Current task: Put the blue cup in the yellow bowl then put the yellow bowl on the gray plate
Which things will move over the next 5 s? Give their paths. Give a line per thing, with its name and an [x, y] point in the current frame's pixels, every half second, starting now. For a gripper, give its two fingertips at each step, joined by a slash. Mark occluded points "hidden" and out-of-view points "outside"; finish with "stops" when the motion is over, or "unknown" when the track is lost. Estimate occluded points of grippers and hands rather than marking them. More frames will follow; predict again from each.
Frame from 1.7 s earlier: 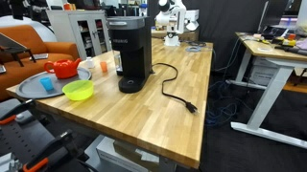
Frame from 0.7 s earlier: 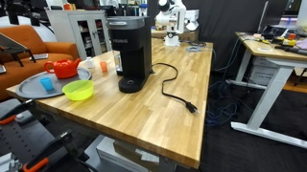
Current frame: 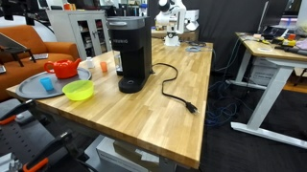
gripper: [32, 25]/[11, 20] [32, 26]/[12, 21] [32, 26]/[12, 21] [38, 36]/[18, 31] [39, 43]/[20, 39] [40, 44]/[20, 40] [33, 54]/[15, 50] [32, 61]/[15, 57] [32, 61]/[15, 57] [36, 65]/[20, 61] [44, 75]/[30, 71]

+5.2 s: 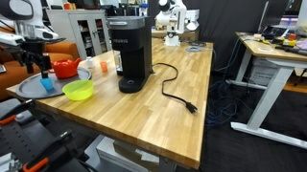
blue cup: [47, 84] [47, 84] [47, 84] [47, 84] [47, 83] [47, 83] [51, 78] [56, 72] [61, 74] [65, 76] [68, 79]
gripper: [45, 78]/[31, 74] [45, 79]/[31, 75] [46, 80]/[33, 76] [47, 84]/[34, 80] [48, 83]/[40, 81] [48, 84]/[43, 82] [50, 79]/[45, 78] [58, 72]/[53, 70] [66, 69]/[61, 67] [68, 76]/[65, 73] [70, 80]/[66, 77]

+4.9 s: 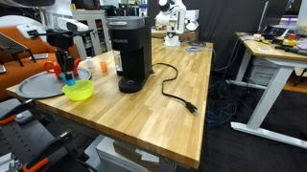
blue cup: [68, 79] [71, 81] [71, 84] [71, 87] stops
gripper: [69, 79]/[66, 76] [72, 82]/[68, 79] [72, 84]/[68, 81] [72, 88]/[69, 85] [73, 89]/[67, 83] [75, 88]/[66, 80] [74, 85]/[64, 78] [65, 85]/[54, 78] [62, 85]/[50, 78] [59, 83]/[45, 77] [64, 75]/[49, 69]

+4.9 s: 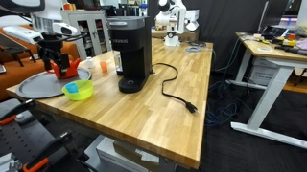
blue cup: [72, 89] [72, 89] [72, 89] [72, 89] [72, 89] [72, 89] [70, 90] [68, 91] [67, 91] [66, 91] [65, 88]
yellow bowl: [78, 90] [78, 90] [78, 90] [78, 90] [78, 90] [78, 90] [77, 90] [75, 90] [72, 90] [71, 89] [65, 85]
gripper: [63, 77]/[49, 71] [63, 72]/[48, 66] [63, 73]/[48, 68] [70, 80]/[57, 76] [71, 79]/[58, 75] [72, 82]/[59, 78] [71, 86]/[60, 82] [68, 89]/[63, 87] [67, 88]/[67, 88] [66, 85]/[65, 85] [59, 81]/[59, 81]

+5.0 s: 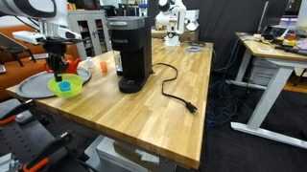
blue cup: [65, 88] [62, 83] [59, 78] [56, 77] [53, 77] [50, 79] [47, 83] [46, 84] [48, 83] [51, 81] [51, 81]
yellow bowl: [65, 85] [60, 81] [54, 77] [50, 76] [46, 76] [43, 78] [39, 83] [38, 85] [40, 83] [44, 82] [45, 82]
gripper: [59, 81]/[59, 81] [49, 80]/[49, 80] [44, 75]/[44, 75] [38, 72]/[37, 72] [34, 74]/[33, 74] [32, 75]/[31, 75] [27, 81]/[26, 81] [24, 85]/[23, 85] [28, 83]/[27, 83] [34, 81]/[31, 81] [40, 84]/[25, 84]

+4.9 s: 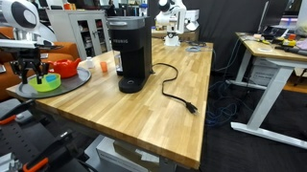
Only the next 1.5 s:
gripper: [39, 84]/[26, 84] [45, 79]/[23, 79] [44, 72]/[23, 71] [38, 74]/[20, 69]

